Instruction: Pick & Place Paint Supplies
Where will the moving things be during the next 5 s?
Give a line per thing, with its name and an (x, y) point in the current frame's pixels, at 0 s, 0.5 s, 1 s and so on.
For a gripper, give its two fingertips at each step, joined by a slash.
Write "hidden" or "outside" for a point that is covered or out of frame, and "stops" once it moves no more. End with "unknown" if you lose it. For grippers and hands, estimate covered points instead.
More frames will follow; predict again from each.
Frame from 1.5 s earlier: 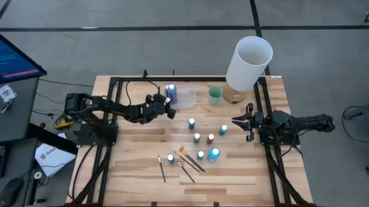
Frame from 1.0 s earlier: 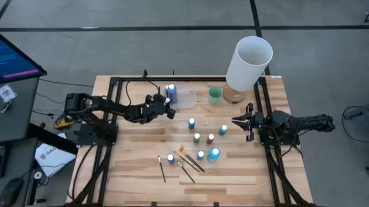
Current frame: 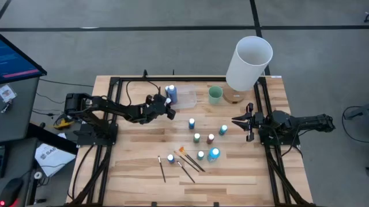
robot's left gripper: (167, 99)/(172, 102) (167, 98)/(172, 102) (168, 98)/(171, 101) (175, 111)/(175, 111) (174, 137)/(173, 141) (152, 136)/(151, 139) (165, 150)/(162, 160) (173, 150)/(169, 162) (174, 152)/(170, 163) stops

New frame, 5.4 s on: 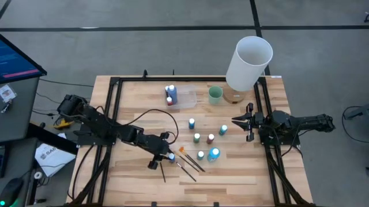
blue paint bottle: (172, 158) (175, 144) (167, 110) (160, 76) (167, 80) (168, 83) (171, 82) (171, 85) (172, 87) (172, 89) (172, 90)
robot's left gripper: (173, 156)/(171, 159) (175, 142)/(175, 144) (161, 96)/(162, 99) (157, 74)/(158, 76) (164, 77)/(165, 80) (165, 80)/(165, 82) (168, 79)/(169, 81) (170, 82)/(170, 84) (170, 84)/(170, 86) (171, 86)/(171, 88) (171, 86)/(171, 89)

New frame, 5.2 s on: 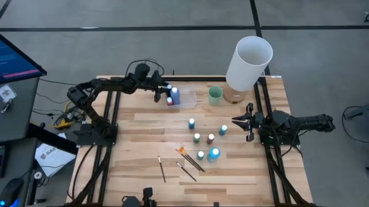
blue paint bottle: (172, 90) (177, 91) (182, 92) (185, 95) stops
robot's left gripper: (171, 86)/(171, 90) (170, 87)/(171, 91) (171, 87)/(171, 91) (171, 84)/(171, 89) (152, 80)/(152, 83) (123, 98)/(123, 98) (134, 105)/(134, 105) (140, 108)/(140, 108) (141, 108)/(141, 108) (145, 110)/(145, 110) (145, 110)/(145, 110)
robot's right gripper: (231, 121)/(232, 119) (232, 121)/(232, 119) (231, 121)/(232, 119) (232, 121)/(232, 119) (233, 119)/(233, 117) (243, 111)/(243, 109) (239, 95)/(240, 92) (203, 96)/(207, 91) (188, 88)/(190, 83) (188, 91)/(189, 85) (191, 91)/(191, 85)

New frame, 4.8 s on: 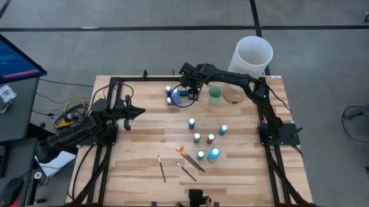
robot's right gripper: (191, 91)/(191, 85) (190, 93)/(191, 87) (189, 94)/(190, 88) (191, 96)/(191, 90) (190, 97)/(190, 93) (190, 96)/(190, 92) (190, 94)/(190, 92) (190, 94)/(190, 91) (189, 96)/(190, 90) (188, 97)/(189, 92) (190, 97)/(190, 93)

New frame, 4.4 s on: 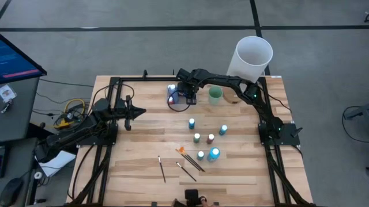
blue paint bottle: (184, 94) (185, 94) (185, 94) (185, 94) (185, 94) (186, 94) (186, 94) (184, 89) (184, 85) (186, 86) (183, 94)
robot's left gripper: (146, 110)/(146, 110) (146, 110)/(146, 110) (146, 110)/(146, 110) (146, 110)/(146, 110) (146, 110)/(146, 110) (146, 110)/(146, 110) (146, 110)/(146, 110) (146, 110)/(146, 110) (146, 110)/(146, 110) (146, 108)/(146, 109) (145, 101)/(146, 107)
robot's right gripper: (188, 97)/(189, 91) (190, 97)/(190, 93) (191, 96)/(191, 93) (191, 95)/(191, 93) (191, 94)/(191, 93) (191, 98)/(191, 92) (191, 96)/(191, 93) (191, 94)/(191, 91) (193, 85)/(193, 82) (199, 86)/(198, 83) (196, 92)/(196, 88)

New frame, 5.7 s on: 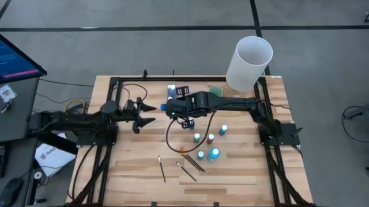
blue paint bottle: (171, 107) (170, 108) (170, 109) (170, 110) (170, 110) (170, 111) (168, 110) (164, 109) (159, 111) (156, 112) (156, 112)
robot's left gripper: (156, 108)/(156, 118) (165, 105)/(165, 115) (165, 105)/(165, 114) (165, 106)/(165, 113) (165, 108)/(165, 113) (165, 110)/(165, 114) (165, 110)/(165, 113) (154, 106)/(154, 111) (152, 110)/(151, 115) stops
robot's right gripper: (180, 107)/(179, 103) (179, 108)/(178, 104) (179, 109)/(178, 105) (178, 112)/(177, 108) (178, 111)/(177, 107) (178, 112)/(177, 107) (179, 113)/(178, 104) (184, 114)/(184, 104) (172, 115)/(171, 103) (168, 119)/(167, 105) (167, 115)/(166, 101)

